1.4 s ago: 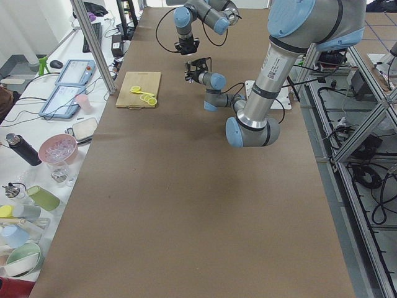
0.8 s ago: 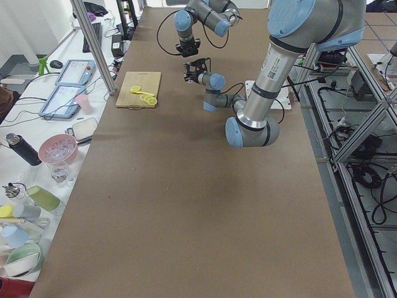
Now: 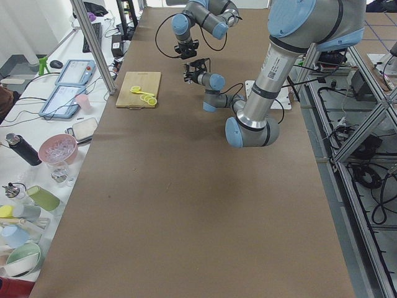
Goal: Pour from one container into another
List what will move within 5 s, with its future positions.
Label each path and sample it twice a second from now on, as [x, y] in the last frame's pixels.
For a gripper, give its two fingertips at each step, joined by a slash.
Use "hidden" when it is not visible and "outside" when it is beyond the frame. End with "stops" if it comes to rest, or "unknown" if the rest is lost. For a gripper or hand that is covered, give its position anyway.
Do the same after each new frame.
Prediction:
small clear glass: [188, 57] [188, 57] [187, 57] [185, 55] [181, 52] [177, 49] [176, 36] [176, 28] [175, 27] [175, 29] [175, 31]
steel jigger: [187, 74] [187, 74] [187, 74] [187, 74] [186, 74] [186, 74] [186, 74] [183, 75] [175, 77] [166, 79] [161, 82]
robot's left gripper: [185, 74]/[188, 73] [185, 75]/[188, 73] [185, 75]/[187, 74] [184, 75]/[187, 74] [184, 75]/[187, 74] [184, 75]/[187, 74] [184, 75]/[186, 74] [181, 77]/[184, 76] [171, 75]/[174, 74] [162, 77]/[165, 76] [157, 83]/[160, 82]
robot's right gripper: [193, 53]/[186, 55] [194, 53]/[187, 55] [195, 52]/[188, 54] [192, 56]/[184, 58] [186, 57]/[179, 58] [183, 51]/[176, 53] [182, 41]/[174, 42] [181, 31]/[174, 32] [183, 31]/[176, 31] [181, 33]/[174, 32] [179, 37]/[172, 36]

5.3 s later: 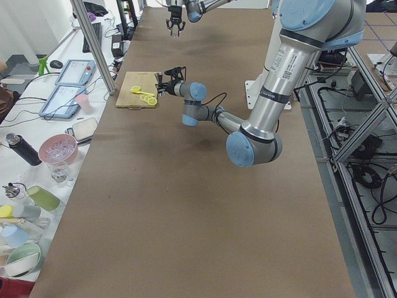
small clear glass: [175, 32] [177, 39] [179, 46] [180, 53] [180, 57] stops
steel jigger: [160, 84] [159, 91] [157, 97] [152, 105] [151, 115] [151, 124] [151, 130] [153, 136] [154, 141] [157, 144] [159, 146]
robot's left gripper: [157, 87]/[160, 86] [156, 90]/[159, 89] [155, 96]/[158, 95] [148, 108]/[150, 106] [147, 119]/[148, 116] [148, 129]/[149, 126] [148, 137]/[148, 133] [149, 141]/[149, 138] [150, 146]/[150, 143] [152, 149]/[151, 146] [155, 151]/[154, 147]
robot's right gripper: [179, 39]/[173, 38] [179, 41]/[174, 40] [182, 51]/[176, 49] [182, 58]/[177, 57] [182, 63]/[177, 61] [182, 63]/[176, 62] [184, 63]/[174, 59] [182, 59]/[172, 56] [179, 56]/[169, 53] [175, 49]/[165, 46] [171, 40]/[162, 38]

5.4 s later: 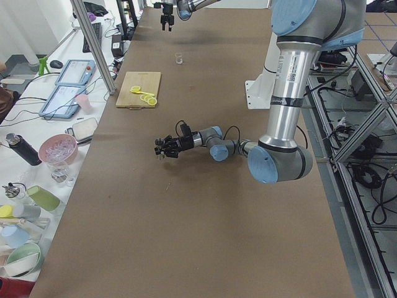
robot's left gripper: [156, 153]/[155, 150] [158, 154]/[157, 150] [160, 154]/[159, 151] [160, 154]/[159, 151] [160, 154]/[159, 151] [161, 155]/[159, 149] [165, 158]/[161, 145] [167, 157]/[164, 143] [170, 155]/[166, 141] [172, 151]/[169, 137] [178, 142]/[175, 128]
robot's right gripper: [171, 33]/[165, 32] [168, 28]/[164, 27] [161, 20]/[160, 17] [162, 15]/[163, 11] [169, 11]/[172, 6] [185, 9]/[189, 4] [192, 7]/[196, 2] stops

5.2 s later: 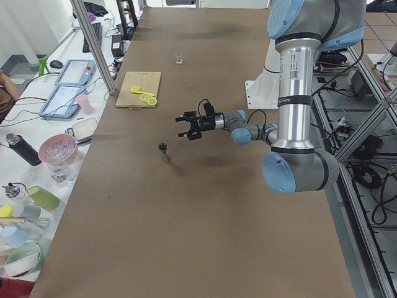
robot's left gripper: [178, 137]/[175, 123] [178, 118]/[177, 105] [171, 105]/[170, 93] [149, 95]/[153, 86] [131, 109]/[138, 99] [118, 132]/[128, 119] [131, 160]/[141, 144] [142, 180]/[151, 162] [164, 208]/[171, 186] [172, 215]/[177, 193] [173, 215]/[175, 193]

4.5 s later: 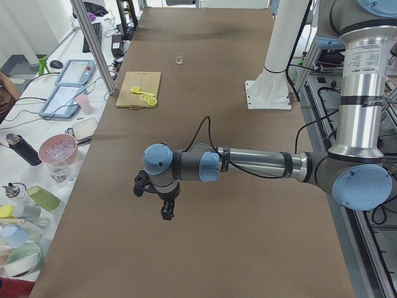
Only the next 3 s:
robot's left gripper: [171, 215]/[177, 193] [172, 215]/[175, 193] [177, 221]/[176, 199] [179, 225]/[178, 202] stops

